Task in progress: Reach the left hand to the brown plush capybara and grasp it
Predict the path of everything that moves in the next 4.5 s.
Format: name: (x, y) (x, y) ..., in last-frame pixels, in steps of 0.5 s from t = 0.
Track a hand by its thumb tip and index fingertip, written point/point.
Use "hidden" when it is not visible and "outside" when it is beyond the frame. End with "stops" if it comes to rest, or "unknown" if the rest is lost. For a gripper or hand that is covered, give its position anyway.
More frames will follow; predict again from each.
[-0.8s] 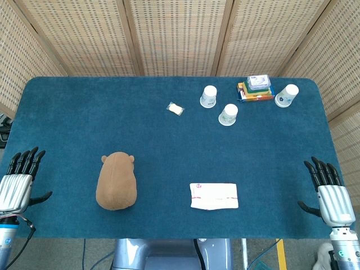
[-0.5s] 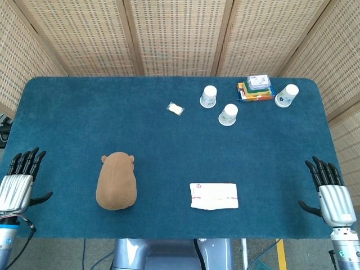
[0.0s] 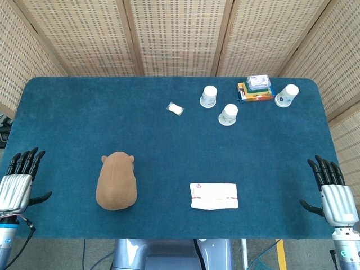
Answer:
left robot hand: (51, 192)/(44, 151) (54, 191)/(46, 151) (65, 177)/(63, 149) (79, 159)/(80, 147) (91, 160)/(92, 151) (101, 161)/(102, 154) (104, 162)/(105, 156) stops

